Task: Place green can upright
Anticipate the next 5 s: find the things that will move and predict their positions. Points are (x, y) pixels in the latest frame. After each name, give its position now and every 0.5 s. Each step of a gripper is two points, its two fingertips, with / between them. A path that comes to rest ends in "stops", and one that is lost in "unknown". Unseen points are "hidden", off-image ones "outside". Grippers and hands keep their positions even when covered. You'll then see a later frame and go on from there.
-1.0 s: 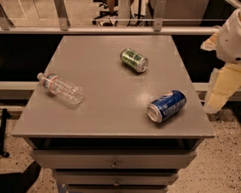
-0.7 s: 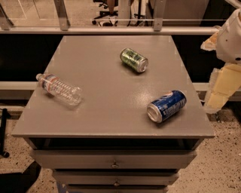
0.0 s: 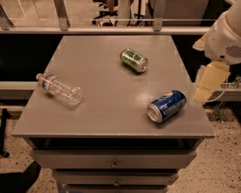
green can: (134, 60) (134, 60) (134, 60) (134, 60) (134, 60) (134, 60) (134, 60) (135, 60) (137, 58) (139, 51) (140, 45)
robot gripper: (195, 105)/(194, 47) (173, 91)/(176, 47) (152, 78)/(158, 48) (134, 68)/(145, 48) (126, 65)/(144, 48) (118, 63)/(142, 48) (117, 64)/(139, 51) (119, 65)/(137, 54) (124, 62)/(135, 53) (125, 53)/(135, 44) (127, 45)/(132, 34)

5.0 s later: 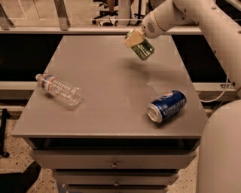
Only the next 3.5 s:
green can: (140, 45) (146, 46) (152, 46) (155, 51) (156, 54) (156, 56) stops
robot gripper: (127, 45)/(132, 34) (134, 45)/(139, 33) (141, 45)/(146, 32) (146, 50)/(152, 38) (147, 52)/(156, 41) (148, 53)/(158, 42) (154, 58)/(162, 43) (161, 65)/(167, 43)

